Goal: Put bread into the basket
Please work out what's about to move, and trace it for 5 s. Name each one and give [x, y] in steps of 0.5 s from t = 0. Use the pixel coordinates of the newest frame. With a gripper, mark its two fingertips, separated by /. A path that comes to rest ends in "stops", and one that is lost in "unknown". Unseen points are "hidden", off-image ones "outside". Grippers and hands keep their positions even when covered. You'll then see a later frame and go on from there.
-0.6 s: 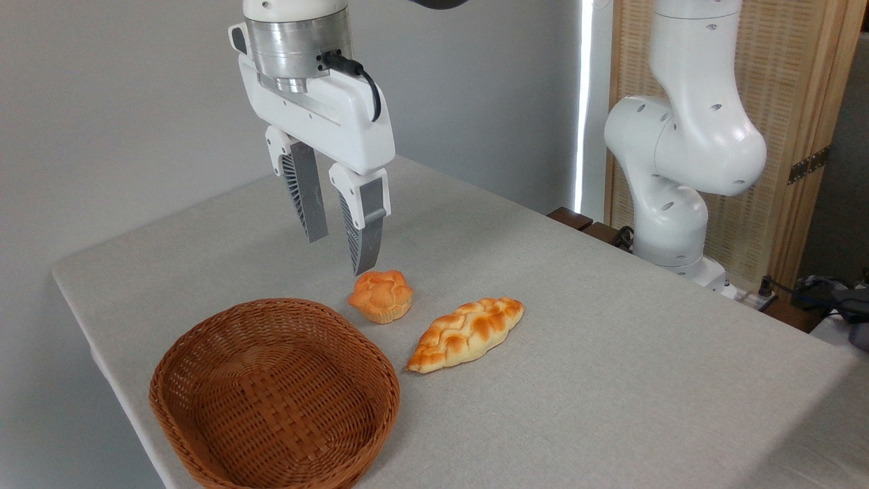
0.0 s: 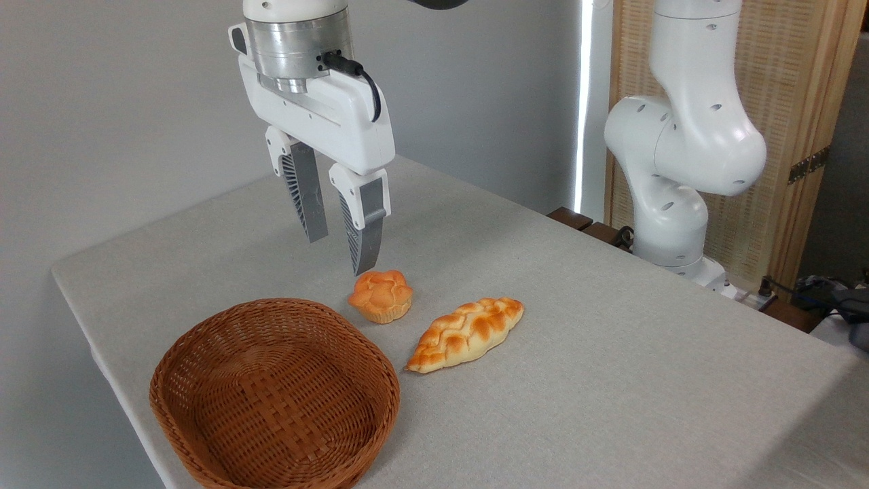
round orange bread bun: [380, 296] [380, 296] [380, 296] [380, 296] [380, 296] [380, 296] [380, 296] [380, 296] [380, 296] [379, 293] [367, 258]
robot gripper: [318, 239]/[365, 273] [341, 240]/[389, 272] [365, 240]/[413, 272] [376, 240]/[417, 271] [374, 250]/[405, 281] [370, 266]/[395, 298] [370, 276]/[393, 307] [371, 281]/[395, 313] [376, 288]/[390, 307] [375, 285]/[387, 302] [360, 249]/[375, 264]

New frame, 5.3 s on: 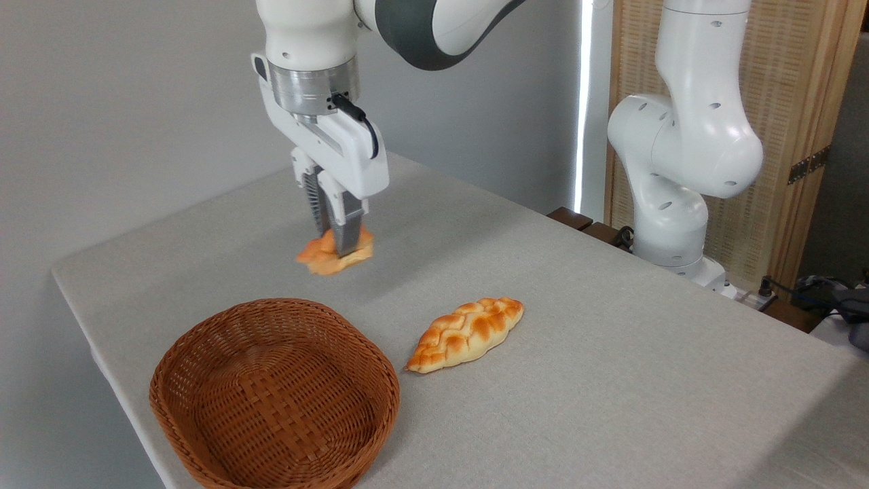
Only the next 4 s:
round orange bread bun: [335, 250] [257, 292] [251, 336] [264, 369] [270, 383] stops
robot gripper: [327, 239]/[348, 254] [251, 277]/[270, 296] [244, 321]/[266, 344] [247, 316]/[275, 351] [245, 308]/[274, 350] [277, 255]/[310, 296] [304, 239]/[349, 268] [307, 239]/[358, 266] [307, 240]/[358, 268]

